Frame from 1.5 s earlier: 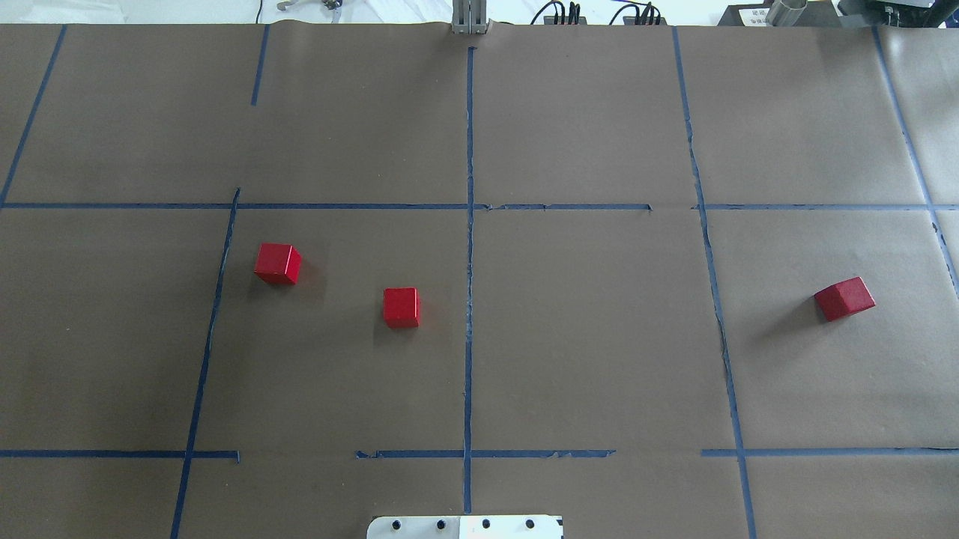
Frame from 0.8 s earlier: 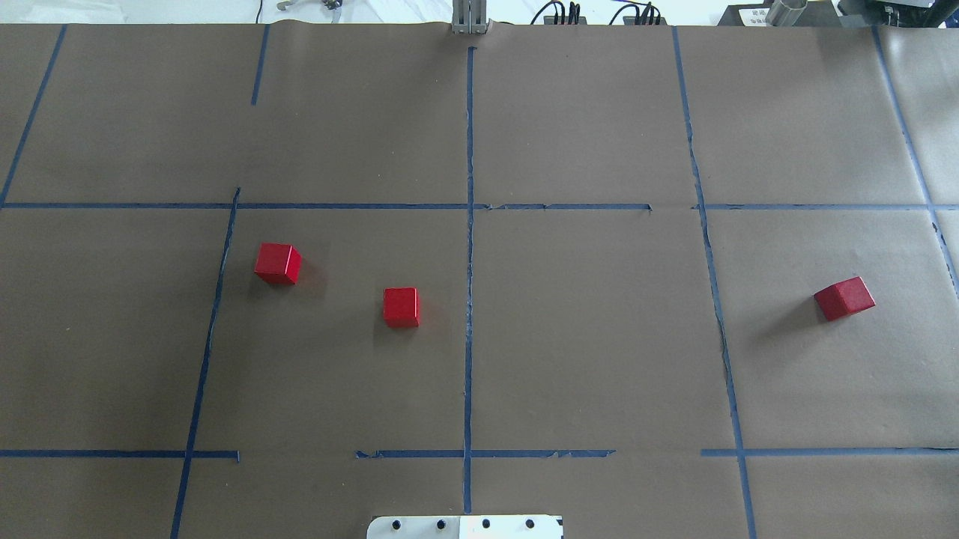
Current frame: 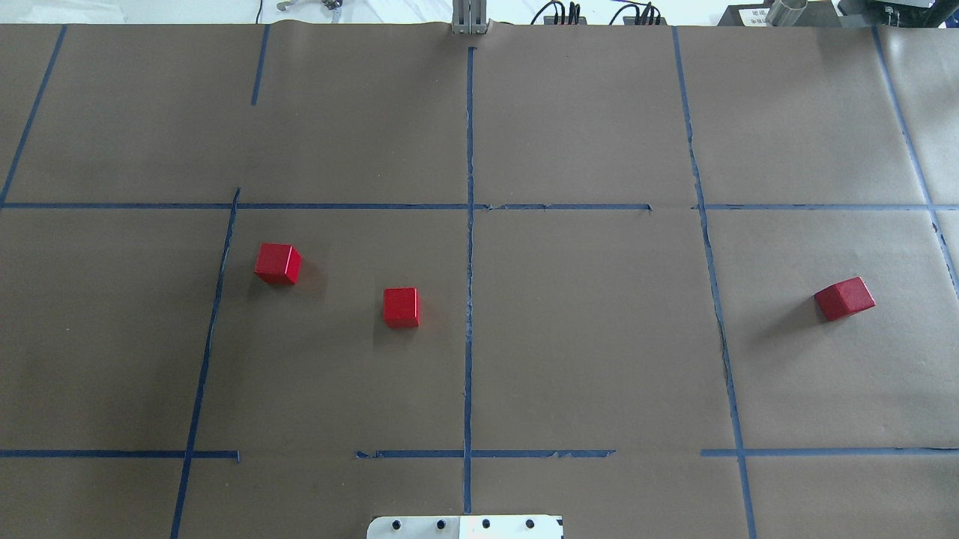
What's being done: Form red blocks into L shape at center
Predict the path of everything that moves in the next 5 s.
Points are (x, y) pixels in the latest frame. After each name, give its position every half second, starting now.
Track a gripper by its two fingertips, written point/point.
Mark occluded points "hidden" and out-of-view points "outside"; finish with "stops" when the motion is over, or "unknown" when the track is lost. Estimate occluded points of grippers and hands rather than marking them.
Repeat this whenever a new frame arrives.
red block: (844, 298) (844, 298) (844, 298) (844, 298) (844, 298) (844, 298) (832, 293) (814, 285) (750, 281) (605, 285) (516, 298)
robot's right gripper: outside outside outside (936, 292)/outside (888, 286)/(939, 273) (842, 297)/(894, 284) (828, 308)/(878, 292) (827, 307)/(858, 296) (725, 273)/(754, 266) (580, 284)/(612, 282) (495, 299)/(529, 300)

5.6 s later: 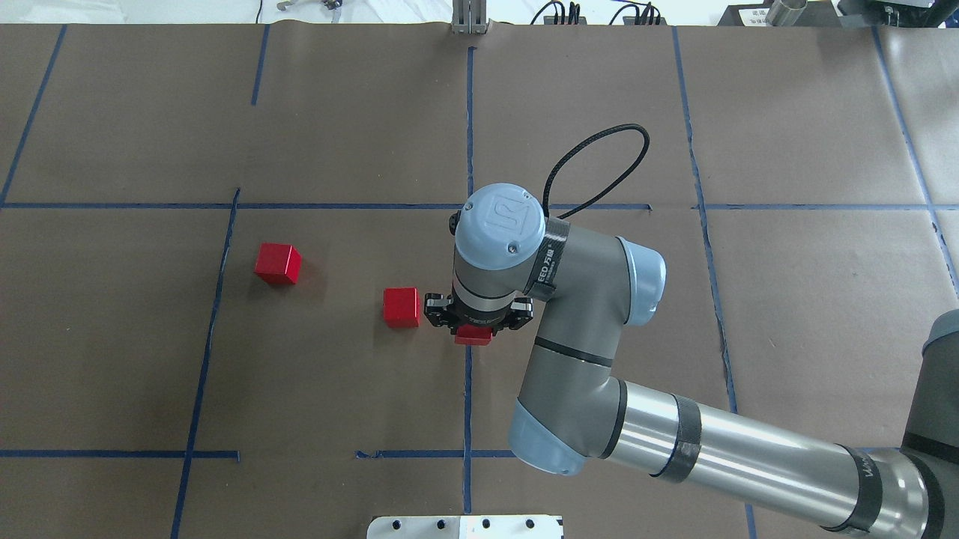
robot's left gripper: outside outside outside outside outside outside outside outside (105, 201)/(162, 198) (281, 272)/(342, 268) (344, 308)/(403, 305)
robot's right gripper: (458, 328)/(493, 329) (452, 339)/(486, 340) (448, 341)/(482, 341) (449, 341)/(483, 341) (451, 342)/(484, 342) (452, 342)/(486, 342) (441, 334)/(498, 335) (455, 296)/(521, 301) (534, 260)/(602, 272) (591, 252)/(659, 268) (624, 260)/(692, 276)

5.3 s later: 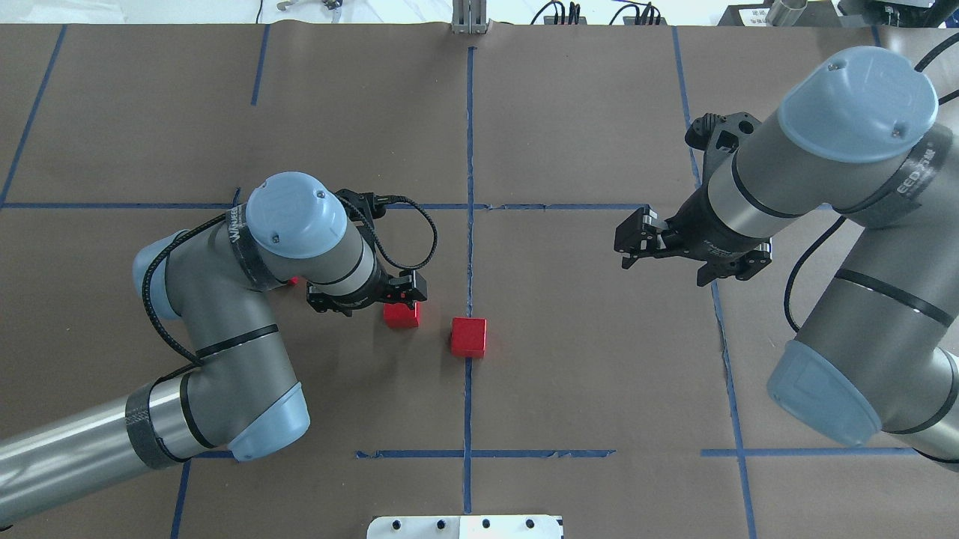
red block: (402, 307) (402, 307) (401, 307) (399, 308) (426, 290) (448, 289) (460, 298) (465, 302) stops
robot's left gripper: (353, 313)/(410, 307) (364, 311)/(421, 305) (371, 310)/(422, 304) (383, 311)/(416, 308) (410, 292)/(442, 290) (433, 290)/(465, 288) (445, 302)/(478, 301) (451, 308)/(483, 307) (453, 311)/(485, 309) (453, 311)/(486, 310) (444, 307)/(500, 305)
robot's right gripper: (628, 263)/(696, 279) (627, 265)/(696, 281) (623, 272)/(692, 286) (620, 274)/(689, 288) (618, 273)/(686, 287) (626, 266)/(694, 281) (655, 251)/(724, 268) stops

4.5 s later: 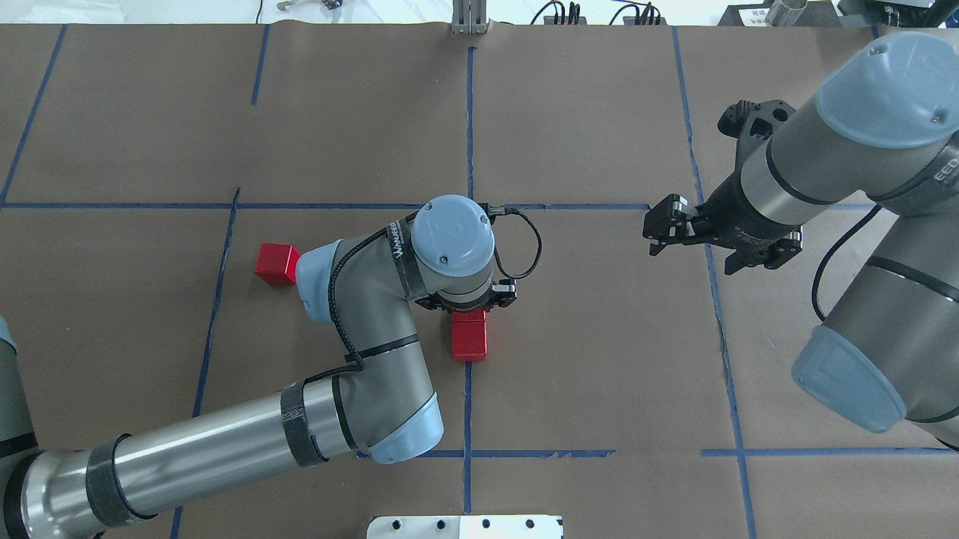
red block: (277, 264) hidden hidden (277, 264) (277, 264) (277, 264) (277, 264) (277, 265) (291, 267) (327, 273) (363, 278)
robot's left gripper: (453, 311)/(486, 310) (443, 308)/(500, 306) (390, 270)/(448, 269) (290, 236)/(348, 242) (247, 233)/(302, 244) (247, 247)/(301, 256) (247, 255)/(301, 262) (250, 265)/(300, 270) (269, 267)/(303, 270) (312, 253)/(345, 246) (350, 280)/(376, 256)

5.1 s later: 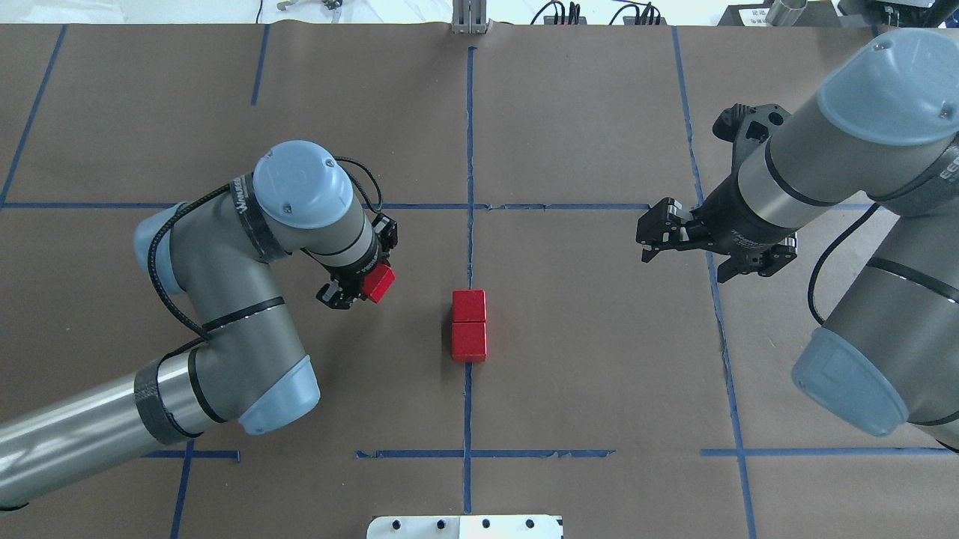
red block: (373, 280) (395, 301) (412, 308) (423, 309) (427, 310) (430, 310) stops
robot's left gripper: (361, 295)/(382, 268) (391, 322)/(399, 289) (411, 329)/(413, 295) (425, 329)/(425, 296) (428, 333)/(428, 300) (433, 333)/(433, 300) (436, 332)/(435, 299) (438, 331)/(437, 299) (438, 331)/(437, 299) (440, 342)/(439, 292) (443, 339)/(443, 284)

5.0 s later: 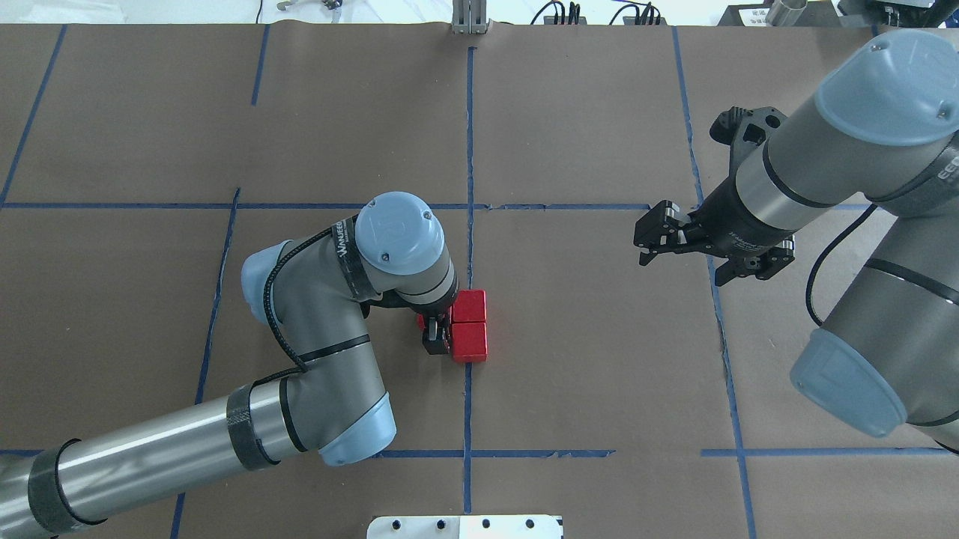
robot's left gripper: (443, 340)/(443, 285) (420, 325)/(428, 266) (347, 311)/(376, 250) (213, 289)/(270, 243) (47, 257)/(117, 228) outside outside outside outside outside outside
robot's right gripper: (645, 260)/(714, 279) (647, 257)/(716, 276) (677, 230)/(746, 251) (743, 211)/(814, 226) (844, 201)/(914, 206) outside outside outside outside outside outside

